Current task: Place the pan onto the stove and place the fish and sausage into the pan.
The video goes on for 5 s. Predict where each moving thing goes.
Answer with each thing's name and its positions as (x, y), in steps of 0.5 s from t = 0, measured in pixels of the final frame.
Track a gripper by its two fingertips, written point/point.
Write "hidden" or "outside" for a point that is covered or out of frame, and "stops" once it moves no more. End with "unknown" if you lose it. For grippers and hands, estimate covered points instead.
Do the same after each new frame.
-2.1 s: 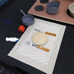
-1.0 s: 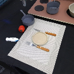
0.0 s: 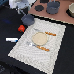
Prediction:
small gray frying pan: (28, 20) (28, 20) (28, 20) (28, 20) (28, 20) (28, 20) (29, 19) (30, 15) (32, 10) (35, 5) (37, 2)
robot gripper: (20, 14)/(29, 10) (21, 17)/(30, 13) (21, 21)/(30, 17) (20, 24)/(29, 21) (20, 25)/(29, 22) (22, 24)/(27, 23) (23, 24)/(25, 23) (23, 19)/(25, 19) (26, 14)/(27, 14) (29, 9)/(30, 9) (31, 7)/(32, 6)

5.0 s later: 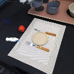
small gray frying pan: (37, 2) (39, 2) (40, 4) (39, 5) stops
robot gripper: (31, 7)/(32, 6) (34, 7)/(35, 6) (35, 8)/(36, 7) (35, 10)/(36, 9) (34, 9)/(39, 5) (32, 6)/(39, 2) (28, 6)/(36, 2) (22, 11)/(32, 7) (15, 18)/(26, 13) (9, 26)/(20, 20) (8, 35)/(15, 26)

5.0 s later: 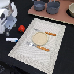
white and blue toy fish: (12, 40) (12, 40) (12, 40) (12, 40) (12, 40) (12, 39) (13, 39) (16, 34) (24, 20) (31, 12) (36, 4)
robot gripper: (8, 35)/(15, 26) (8, 39)/(12, 30) (9, 41)/(13, 32) (10, 42)/(14, 34) (11, 43)/(14, 34) (11, 43)/(14, 36) (12, 41)/(14, 37) (15, 36)/(16, 32) (22, 22)/(24, 18) (29, 14)/(31, 10) (35, 6)/(36, 3)

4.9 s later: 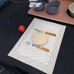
white and blue toy fish: (35, 5) (38, 1) (38, 0) (39, 3) (39, 5) stops
robot gripper: (34, 7)/(36, 4) (37, 3)/(38, 0) (38, 3)/(39, 0) (38, 3)/(40, 0) (39, 5)/(41, 0) (38, 6)/(41, 0) (37, 7)/(40, 0) (35, 10)/(38, 2) (29, 17)/(34, 9) (24, 22)/(32, 17) (22, 24)/(31, 20)

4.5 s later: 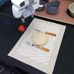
red toy tomato: (22, 29) (22, 29) (22, 29) (22, 29) (22, 29) (21, 29) (21, 29) (24, 27) (29, 19) (35, 8) (39, 1)
robot gripper: (24, 22)/(32, 17) (22, 24)/(31, 20) (20, 26)/(30, 23) (18, 28)/(29, 26) (17, 30)/(28, 27) (17, 31)/(27, 29) (17, 32)/(25, 30) (20, 30)/(28, 28) (26, 22)/(33, 20) (32, 12)/(38, 9) (36, 4)/(42, 2)

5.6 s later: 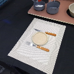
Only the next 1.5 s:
red toy tomato: (39, 0) (40, 1) (39, 3) (40, 3)
robot gripper: (37, 2)/(42, 0) (37, 4)/(42, 2) (37, 3)/(44, 0) outside

